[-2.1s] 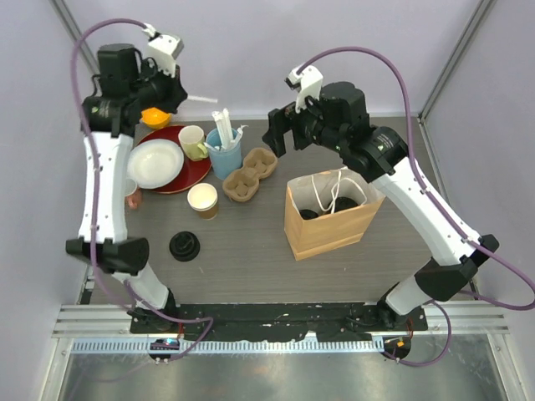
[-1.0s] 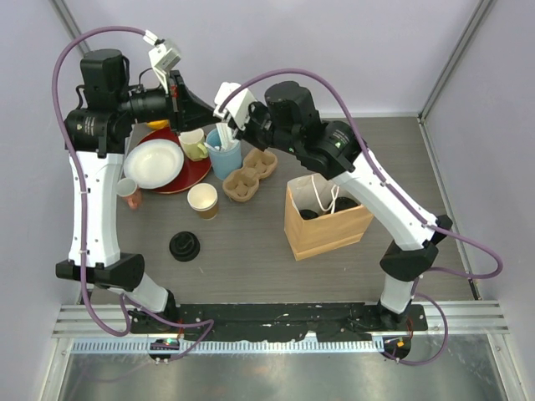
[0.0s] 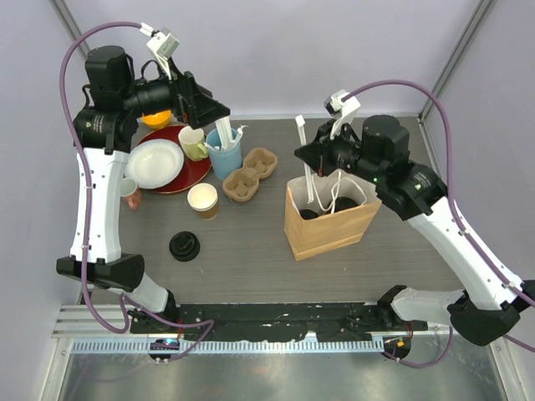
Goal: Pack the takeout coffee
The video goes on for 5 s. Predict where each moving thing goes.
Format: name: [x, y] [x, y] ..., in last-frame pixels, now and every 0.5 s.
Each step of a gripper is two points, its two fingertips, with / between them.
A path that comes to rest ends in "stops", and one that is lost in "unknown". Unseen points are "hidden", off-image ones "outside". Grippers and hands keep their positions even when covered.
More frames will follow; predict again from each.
white wrapped straw: [305, 159] [299, 189] [298, 216] stops
white wrapped straw: [220, 154] [220, 154] [220, 154] [220, 154] [220, 154] [220, 154] [218, 148] [211, 126] [212, 119] [224, 135] [246, 148]
robot's left gripper: [213, 95]/[230, 109] [213, 97]/[230, 112] [211, 99]/[229, 113] [200, 131]/[213, 133] [200, 142]/[211, 144] [206, 145]/[210, 145] [208, 139]/[208, 140] [186, 116]/[187, 116] [199, 125]/[200, 126] [215, 134]/[215, 134] [204, 115]/[224, 135]
robot's right gripper: [297, 151]/[298, 150] [292, 174]/[293, 173] [292, 179]/[308, 170] [283, 144]/[302, 134] [283, 146]/[302, 136] [287, 145]/[306, 135] [287, 146]/[306, 137] [275, 125]/[291, 113] [222, 136]/[232, 112] [224, 142]/[226, 133] [233, 130]/[233, 129]

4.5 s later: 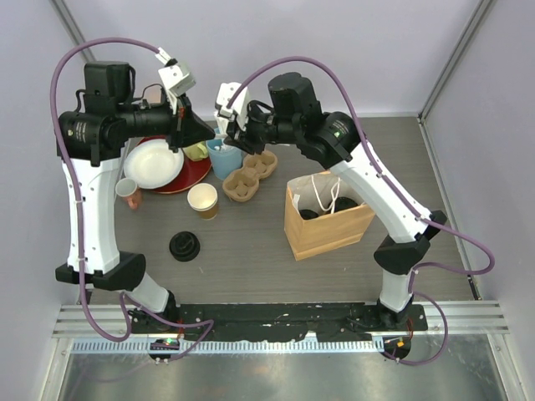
white wrapped straw: [225, 136] [248, 149] [272, 161] [295, 173] [299, 197] [302, 191] [304, 188] [303, 186] [306, 189] [298, 199] [295, 205]
robot's left gripper: [216, 134]/[216, 134] [202, 111]/[223, 131] [197, 104]/[221, 117] [199, 106]/[222, 118] [201, 104]/[223, 116] [202, 106]/[224, 118] stops
robot's right gripper: [225, 142]/[227, 134] [236, 128]/[236, 127] [283, 126]/[283, 126] [290, 157]/[290, 157] [290, 181]/[306, 171] [293, 154]/[306, 148] [305, 150]/[322, 148] [305, 157]/[305, 157] [305, 150]/[306, 150] [284, 181]/[284, 181] [284, 186]/[299, 173]

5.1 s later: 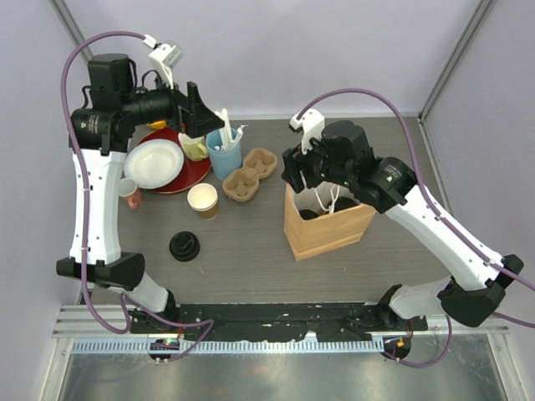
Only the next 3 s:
robot's left gripper: [204, 110]/[224, 121] [193, 116]/[218, 122] [146, 152]/[173, 146] [152, 171]/[179, 172] [139, 221]/[170, 220] [137, 227]/[169, 224] [137, 228]/[168, 224]
robot's right gripper: [284, 176]/[301, 162] [309, 122]/[338, 121] [406, 152]/[429, 168] [398, 184]/[420, 198] [392, 196]/[415, 209] [390, 203]/[410, 217] [393, 206]/[413, 221]

